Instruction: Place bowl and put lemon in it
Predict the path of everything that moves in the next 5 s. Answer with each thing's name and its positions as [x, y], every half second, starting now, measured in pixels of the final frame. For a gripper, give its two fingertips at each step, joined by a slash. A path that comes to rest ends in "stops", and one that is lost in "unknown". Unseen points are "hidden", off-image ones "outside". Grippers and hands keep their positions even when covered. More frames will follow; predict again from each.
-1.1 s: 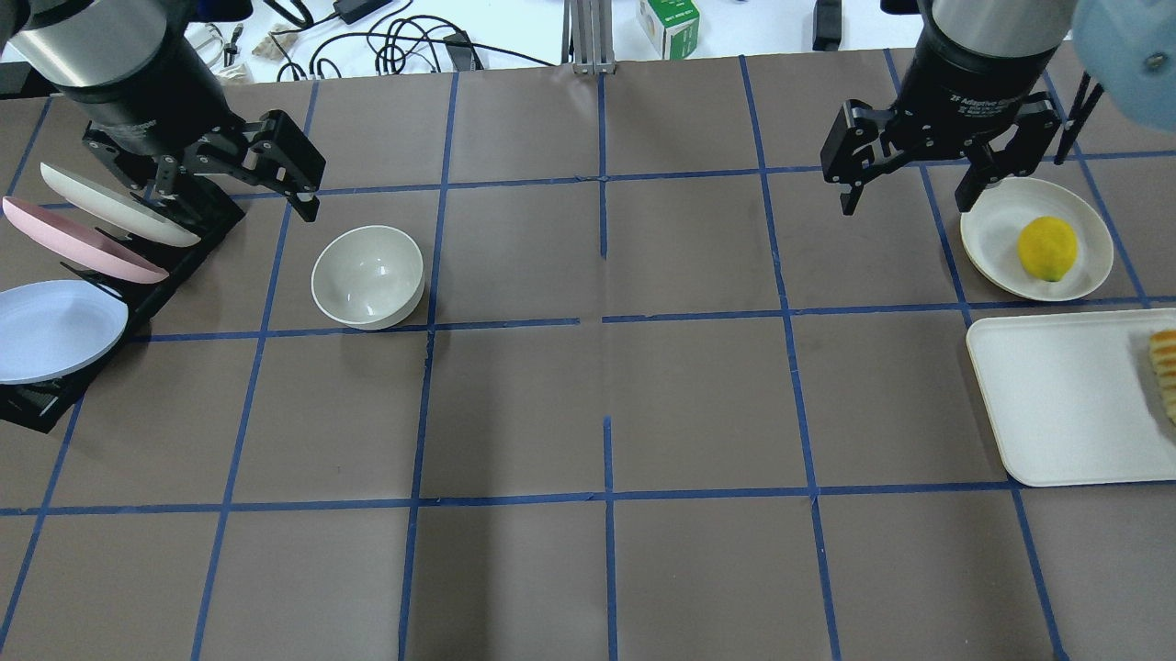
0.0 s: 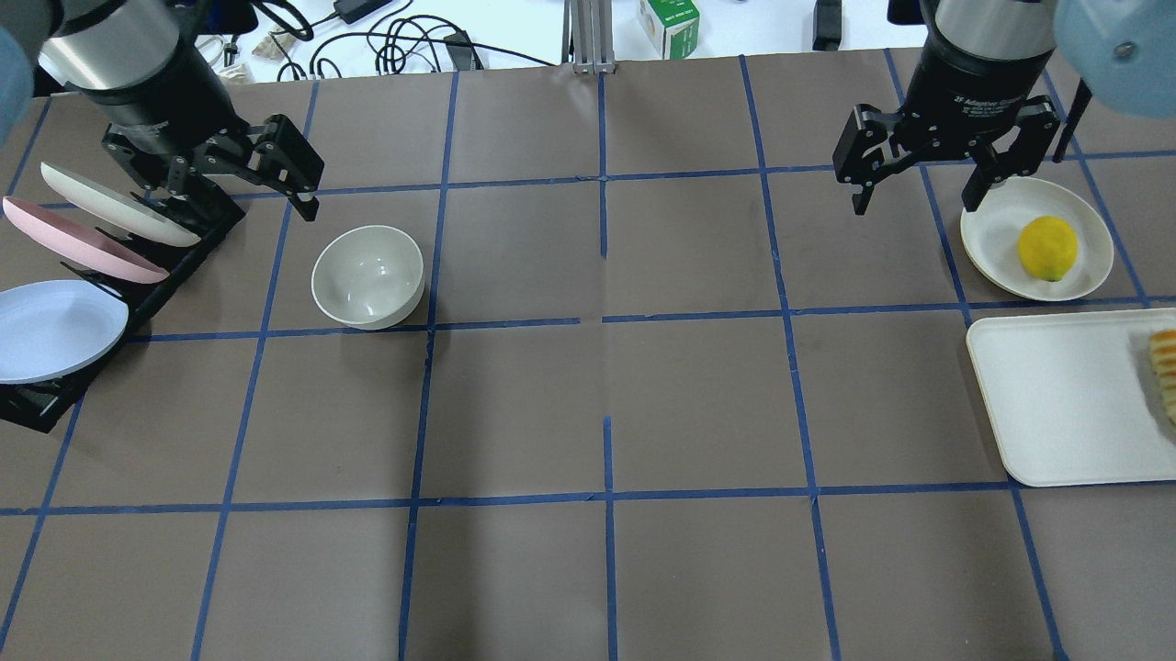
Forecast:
white bowl: [367, 277] [367, 277] [367, 277] [367, 277] [368, 276] [378, 266] [501, 247] [591, 261] [612, 276] [609, 282] [606, 288]
yellow lemon: [1047, 248] [1047, 248] [1047, 248] [1047, 248] [1047, 248] [1047, 248] [1048, 250] [1053, 236] [993, 206] [912, 203] [831, 201]
robot's left gripper: [220, 213]/[310, 214] [238, 242]/[308, 242] [277, 273]/[337, 273] [300, 289]/[354, 288] [324, 289]/[333, 289] [332, 274]/[332, 274] [459, 262]/[459, 262] [542, 280]/[542, 280] [562, 293]/[562, 293] [556, 304]/[556, 304] [490, 269]/[534, 260]
robot's right gripper: [861, 209]/[962, 207] [968, 197]/[1064, 206] [1023, 192]/[1106, 196] [1020, 199]/[1093, 200] [1018, 221]/[1088, 225] [1015, 231]/[1080, 236] [1018, 247]/[1061, 251] [1031, 226]/[1077, 229] [964, 196]/[1014, 200] [865, 185]/[914, 191] [781, 188]/[829, 193]

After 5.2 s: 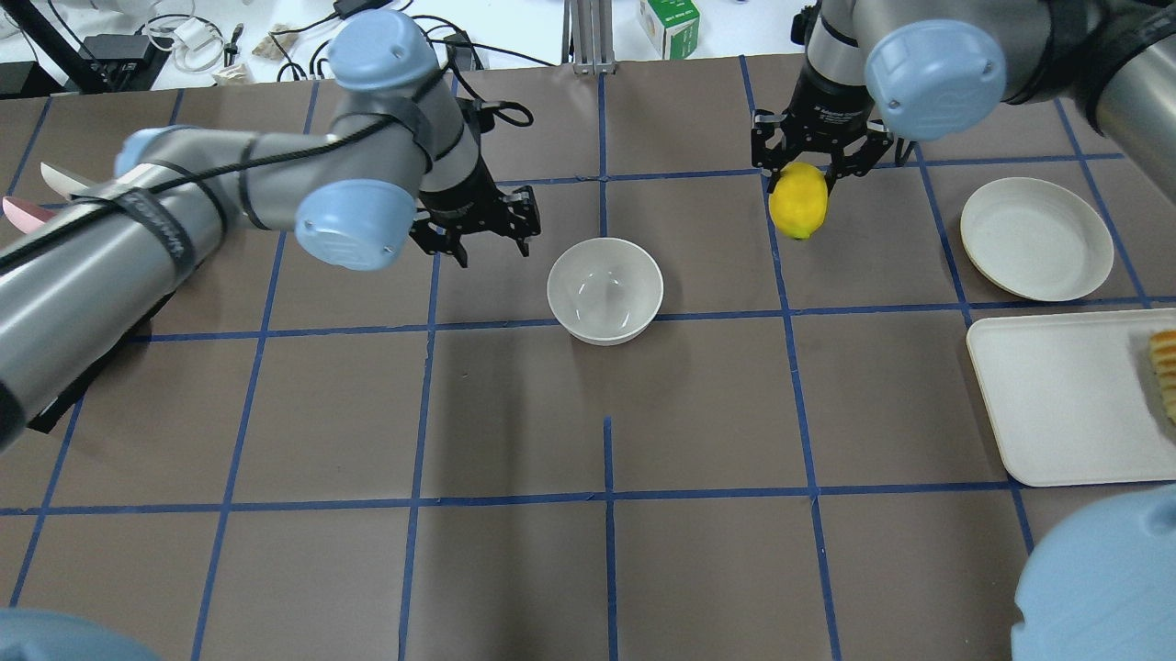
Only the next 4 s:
yellow lemon: [797, 200] [677, 241] [599, 278] [600, 295] stops
robot's left gripper: [424, 248]/[489, 238] [287, 232]/[373, 228] [261, 227]/[356, 232] [246, 215]/[343, 215] [229, 203]/[329, 202] stops
robot's right gripper: [745, 192]/[792, 198] [629, 224]/[673, 234] [580, 266]/[620, 277] [584, 286]/[624, 297] [585, 289]/[626, 300] [579, 266]/[643, 283] [621, 215]/[695, 233] [765, 206]/[855, 218] [815, 210]/[912, 223]

